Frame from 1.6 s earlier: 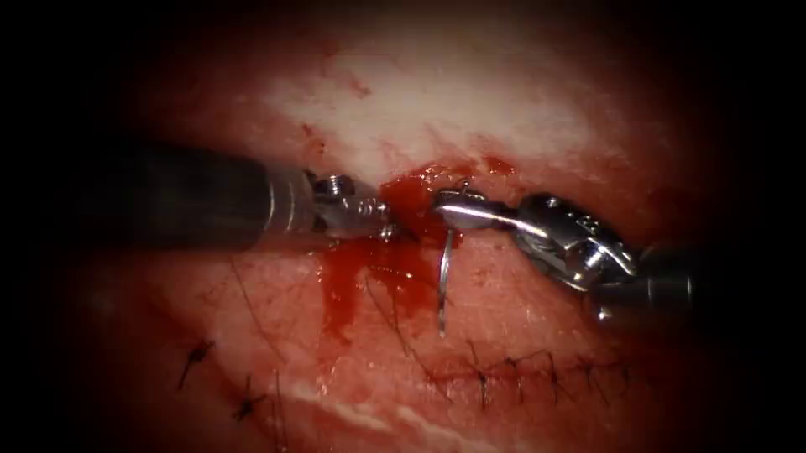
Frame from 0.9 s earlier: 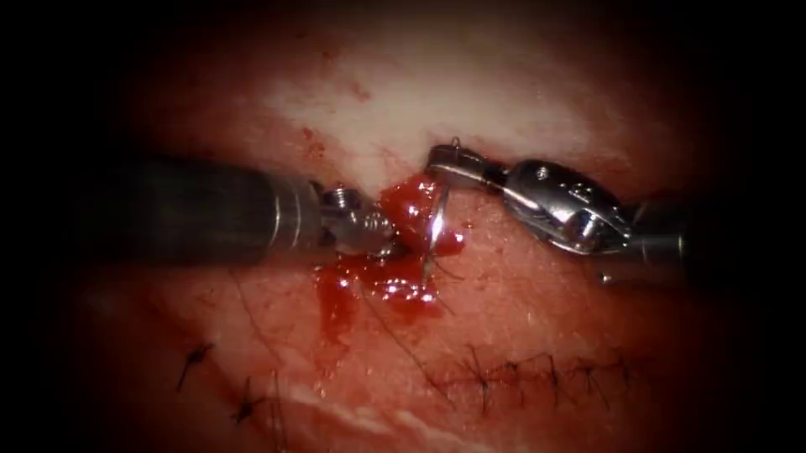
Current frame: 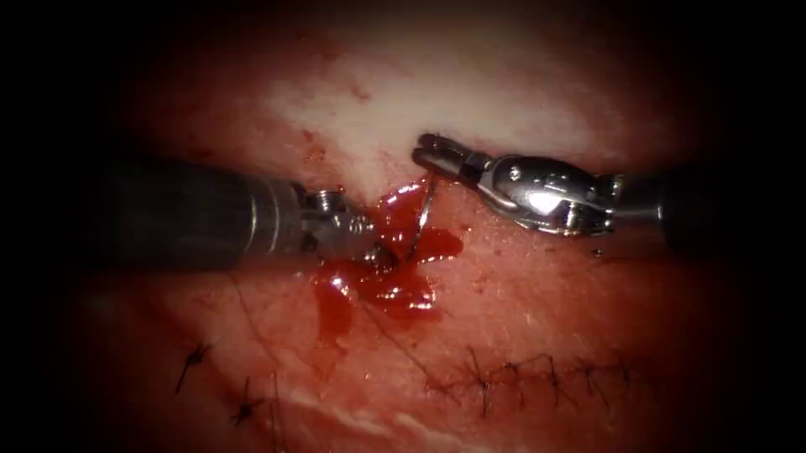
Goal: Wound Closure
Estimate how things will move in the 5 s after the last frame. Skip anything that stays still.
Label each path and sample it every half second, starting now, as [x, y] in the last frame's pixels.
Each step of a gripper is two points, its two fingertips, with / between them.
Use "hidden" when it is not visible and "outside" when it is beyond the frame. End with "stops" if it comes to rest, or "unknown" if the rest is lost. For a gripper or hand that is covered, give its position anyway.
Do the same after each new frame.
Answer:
curved suture needle: [426, 209] [422, 215] [419, 224] [419, 231] [421, 228] [420, 226] [419, 225] stops
thin black suture thread: [431, 214] [425, 218] [421, 223] [421, 226] [421, 226] [417, 225] [415, 223] [413, 222] [410, 217] [405, 208] [399, 200]
left gripper: [393, 255]/[397, 264] [394, 259]/[398, 267] [394, 262]/[398, 271] [399, 277]/[403, 287] [403, 293]/[409, 303] [408, 299]/[414, 308] [409, 301]/[415, 310] [404, 299]/[410, 310] [400, 299]/[405, 309] stops
right gripper: [419, 138]/[413, 155] [411, 148]/[404, 165] [403, 162]/[397, 179] [398, 174]/[394, 191] [399, 171]/[395, 190] [398, 170]/[395, 189] [397, 170]/[395, 189] [399, 172]/[398, 191] [403, 175]/[402, 194] [413, 170]/[411, 187] [410, 164]/[408, 182]

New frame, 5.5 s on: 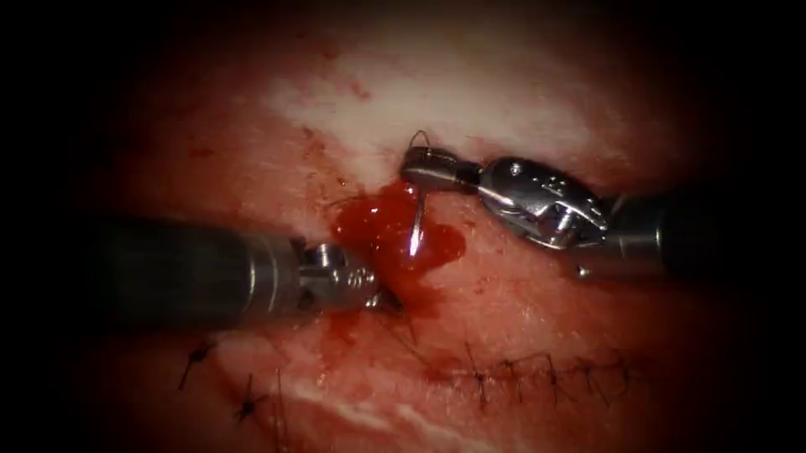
curved suture needle: [418, 218] [409, 240] [408, 274] [409, 280] [413, 259] [413, 258] [404, 260] [429, 330] [394, 277] [368, 242] [359, 245]
thin black suture thread: [384, 187] [349, 193] [346, 185] [343, 180] [334, 187] [335, 187] [349, 157] [409, 258] [401, 242] [394, 231] [390, 231]
left gripper: [397, 301]/[402, 311] [394, 308]/[399, 318] [394, 303]/[399, 313] [391, 302]/[396, 312] [373, 322]/[369, 347] [422, 288]/[422, 336] [431, 291]/[429, 306] [450, 347]/[450, 364] [413, 310]/[413, 330] [387, 285]/[386, 309] [378, 294]/[376, 319]
right gripper: [407, 154]/[402, 170] [387, 171]/[382, 187] [389, 216]/[385, 230] [386, 229]/[383, 243] [476, 193]/[465, 226] [475, 186]/[458, 221] [467, 193]/[448, 228] [467, 195]/[450, 230] [462, 203]/[449, 248] [446, 218]/[436, 271] [429, 228]/[419, 282]

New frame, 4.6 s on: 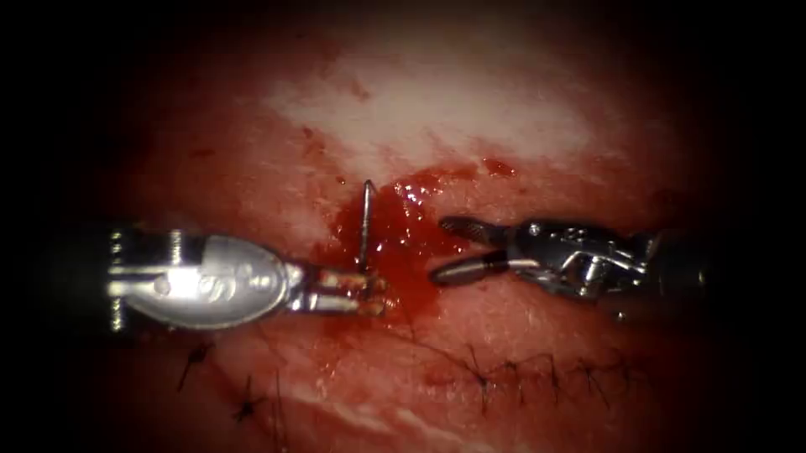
curved suture needle: [365, 240] [357, 247] [333, 237] [298, 216] [290, 215] [288, 219] [291, 237] [264, 249] [184, 254] [144, 256] [146, 255]
thin black suture thread: [393, 230] [389, 231] [379, 226] [364, 218] [366, 214] [371, 211] [377, 209] [355, 210] [328, 232] [325, 253] [327, 258]
left gripper: [384, 284]/[384, 308] [376, 296]/[374, 322] [351, 287]/[349, 313] [316, 264]/[314, 289] [309, 263]/[307, 289] [309, 267]/[306, 295] [312, 289]/[311, 316] [277, 293]/[271, 356] [154, 270]/[144, 360] outside [136, 248]/[113, 308]
right gripper: [440, 223]/[429, 277] [426, 230]/[417, 283] [417, 234]/[409, 286] [412, 235]/[405, 287] [414, 211]/[409, 247] [419, 180]/[415, 197] [427, 159]/[424, 168] [454, 150]/[433, 181] [477, 156]/[446, 202] [481, 164]/[451, 211] [479, 168]/[449, 215]

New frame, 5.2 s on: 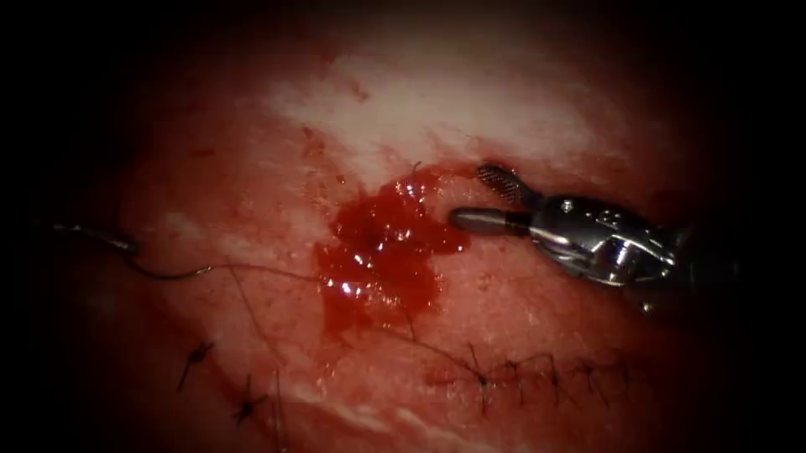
curved suture needle: [146, 255] [146, 255] [146, 255] [146, 255] [149, 254] [152, 253] [165, 248] [194, 240] [222, 232] [255, 233] [281, 251]
thin black suture thread: [327, 258] [327, 258] [327, 258] [327, 258] [330, 255] [333, 252] [340, 249] [351, 245] [363, 241] [376, 242] [386, 248]
left gripper: [136, 248]/[113, 308] [241, 224]/[246, 289] [244, 234]/[248, 292] [248, 244]/[251, 294] [259, 250]/[261, 285] [270, 257]/[271, 275] [290, 256]/[290, 265] [322, 246]/[321, 255] [354, 235]/[353, 244] [386, 239]/[385, 247] [404, 264]/[403, 273]
right gripper: [479, 169]/[448, 216] [476, 171]/[445, 219] [473, 174]/[442, 221] [470, 176]/[440, 223] [464, 207]/[444, 240] [459, 238]/[449, 257] [445, 256]/[442, 265] [419, 253]/[416, 262] [392, 250]/[390, 259] [374, 247]/[372, 256] [375, 234]/[366, 256]

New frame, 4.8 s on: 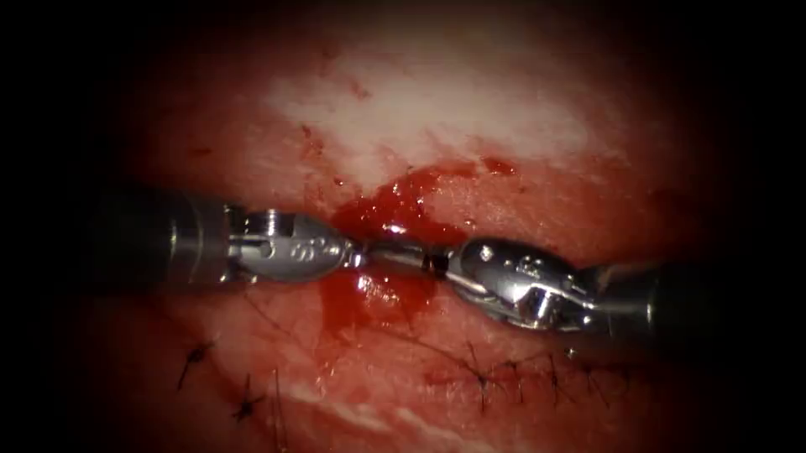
curved suture needle: [280, 243] [282, 263] [278, 262] [278, 242] [287, 235] [290, 235] [305, 239] [306, 242] [305, 246] [303, 250] [304, 254]
left gripper: [405, 254]/[404, 262] [402, 279]/[402, 289] [390, 271]/[389, 280] [389, 235]/[388, 244] [395, 228]/[393, 235] [387, 229]/[384, 237] [394, 219]/[392, 228] [400, 217]/[397, 225] [398, 221]/[396, 229] [394, 237]/[392, 245] [401, 254]/[399, 262]
right gripper: [370, 247]/[368, 254] [383, 216]/[364, 258] [384, 208]/[359, 261] [372, 214]/[348, 268] [380, 218]/[354, 268] [375, 228]/[353, 281] [371, 239]/[348, 287] [366, 241]/[347, 281] [367, 244]/[351, 281] [380, 243]/[363, 280] [396, 233]/[378, 269]

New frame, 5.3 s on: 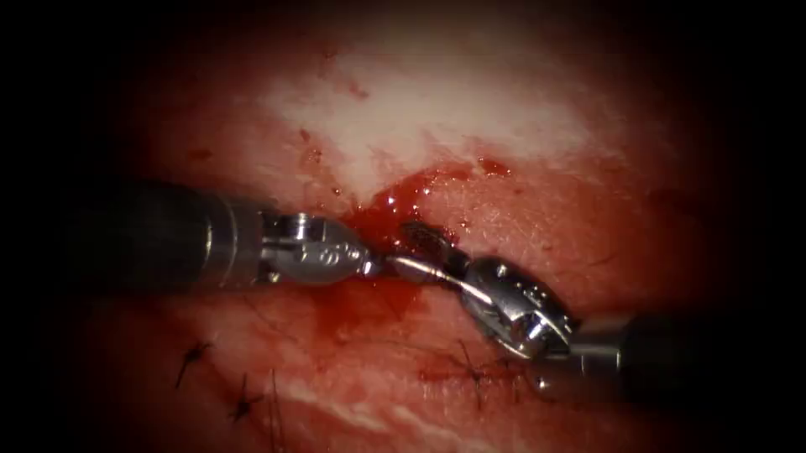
curved suture needle: [305, 257] [306, 259] [308, 261] [303, 262] [291, 262] [278, 262] [267, 258] [218, 225] [151, 185] hidden hidden
thin black suture thread: [392, 252] [392, 252] [392, 253] [389, 253] [382, 254] [376, 255] [372, 252] [342, 215] [296, 165] hidden hidden
left gripper: [405, 264]/[403, 272] [408, 268]/[406, 276] [411, 272]/[409, 281] [404, 273]/[402, 282] [383, 271]/[381, 280] [361, 269]/[359, 278] [328, 253]/[327, 263] [259, 199]/[258, 208] [198, 150]/[196, 159] outside outside
right gripper: [405, 226]/[387, 262] [415, 220]/[391, 251] [425, 214]/[396, 239] [429, 217]/[401, 237] [424, 234]/[405, 249] [420, 250]/[408, 261] [427, 270]/[407, 294] [453, 279]/[411, 329] [471, 271]/[428, 322] [476, 270]/[434, 319] [481, 268]/[440, 316]

